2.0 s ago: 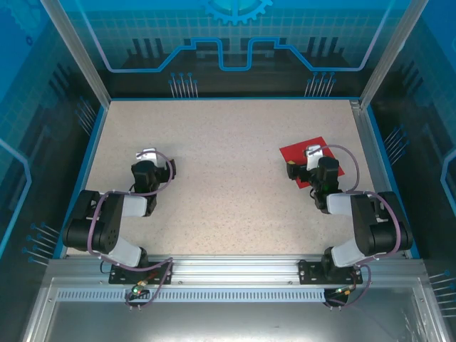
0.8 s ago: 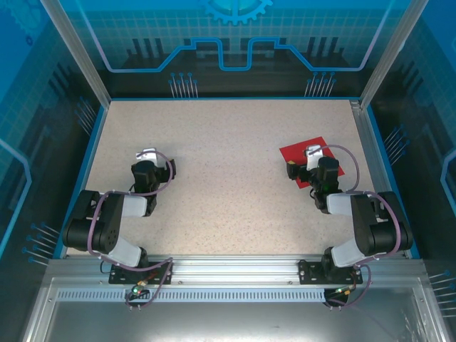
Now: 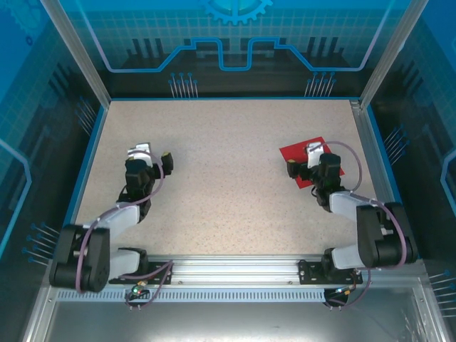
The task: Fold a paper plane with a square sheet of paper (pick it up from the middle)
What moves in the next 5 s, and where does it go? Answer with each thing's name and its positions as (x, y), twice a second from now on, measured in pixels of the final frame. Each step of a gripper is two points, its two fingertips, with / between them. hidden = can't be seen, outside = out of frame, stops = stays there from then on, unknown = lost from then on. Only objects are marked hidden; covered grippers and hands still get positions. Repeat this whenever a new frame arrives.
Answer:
red square paper sheet: (311, 162) (311, 162) (305, 166) (284, 171) (271, 173) (263, 176) (251, 180) (247, 182) stops
robot's left gripper: (140, 157)/(165, 154) (146, 166)/(166, 156) (167, 176)/(185, 167) (172, 179)/(190, 171) (185, 183)/(202, 176) (191, 184)/(208, 178) (192, 185)/(209, 179) (191, 185)/(208, 179) stops
robot's right gripper: (292, 161)/(315, 156) (290, 156)/(310, 163) (282, 166)/(302, 176) (234, 180)/(256, 185) (263, 166)/(285, 173) (242, 180)/(264, 183) (237, 179)/(258, 185) (236, 180)/(257, 190) (235, 179)/(259, 179) (235, 185)/(259, 184) (234, 186)/(258, 187)

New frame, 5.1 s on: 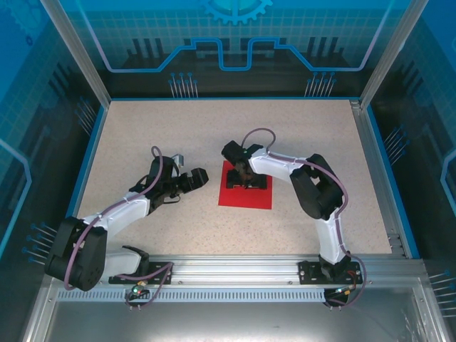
red square paper sheet: (247, 185) (247, 185) (246, 185) (246, 185) (246, 185) (246, 185) (239, 182) (225, 180) (236, 185) stops
robot's left gripper: (188, 184)/(206, 176) (188, 184)/(206, 176) (188, 183)/(206, 175) (188, 183)/(206, 175) (188, 183)/(206, 175) (188, 184)/(206, 176) (188, 184)/(206, 176) (194, 183)/(211, 175) (205, 185)/(221, 176) (217, 187)/(232, 179) (216, 188)/(231, 181)
robot's right gripper: (235, 187)/(258, 187) (237, 187)/(258, 187) (234, 181)/(258, 182) (235, 182)/(258, 183) (237, 182)/(257, 182) (241, 183)/(250, 183) (237, 181)/(243, 182) (227, 173)/(232, 177) (237, 182)/(249, 186) (247, 182)/(259, 188) (235, 184)/(249, 188)

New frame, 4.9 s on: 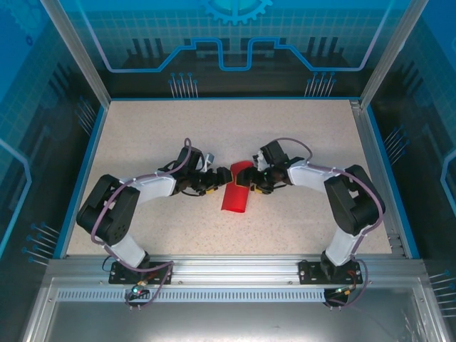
robot's left gripper: (217, 188)/(232, 180) (216, 188)/(231, 181) (223, 186)/(235, 180) (229, 188)/(237, 184) (235, 186)/(237, 185) (236, 186)/(237, 185) (235, 187)/(237, 186) (222, 182)/(231, 180) (211, 180)/(221, 177) stops
robot's right gripper: (238, 184)/(251, 189) (244, 184)/(256, 189) (247, 185)/(258, 190) (250, 187)/(261, 192) (250, 187)/(261, 192) (251, 188)/(260, 192) (248, 190)/(257, 194) (247, 188)/(257, 192) stops

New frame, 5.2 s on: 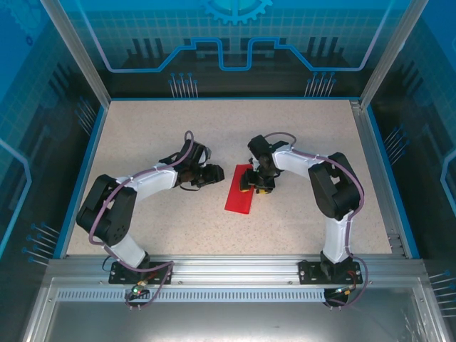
robot's left gripper: (212, 180)/(222, 178) (217, 184)/(225, 181) (218, 185)/(225, 182) (220, 184)/(227, 182) (220, 185)/(227, 183) (221, 184)/(227, 182) (222, 185)/(228, 183) (222, 185)/(228, 183) (225, 184)/(230, 182) (233, 185)/(233, 185) (237, 187)/(237, 187)

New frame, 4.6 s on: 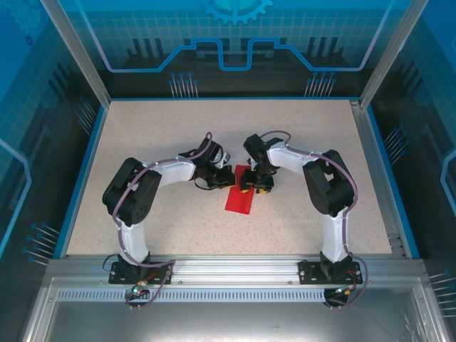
robot's right gripper: (245, 192)/(258, 193) (245, 192)/(259, 193) (245, 190)/(259, 191) (248, 182)/(250, 183) (246, 187)/(247, 187) (251, 192)/(252, 192) (249, 189)/(249, 190) (250, 196)/(251, 197) (248, 199)/(249, 199) stops

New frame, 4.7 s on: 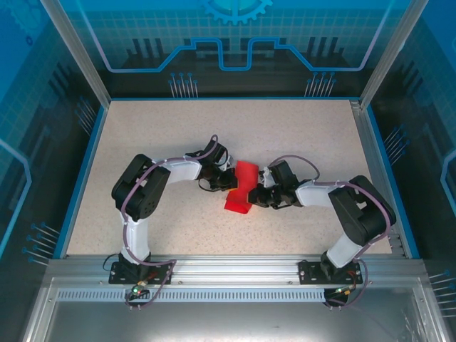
robot's right gripper: (247, 200)/(248, 201) (246, 202)/(247, 203) (244, 203)/(245, 203) (245, 206)/(246, 206) (244, 208)/(245, 208) (245, 210)/(246, 211) (244, 213)/(245, 213) (245, 204)/(246, 204) (246, 211)/(247, 211) (253, 182)/(254, 183) (251, 186)/(253, 186)

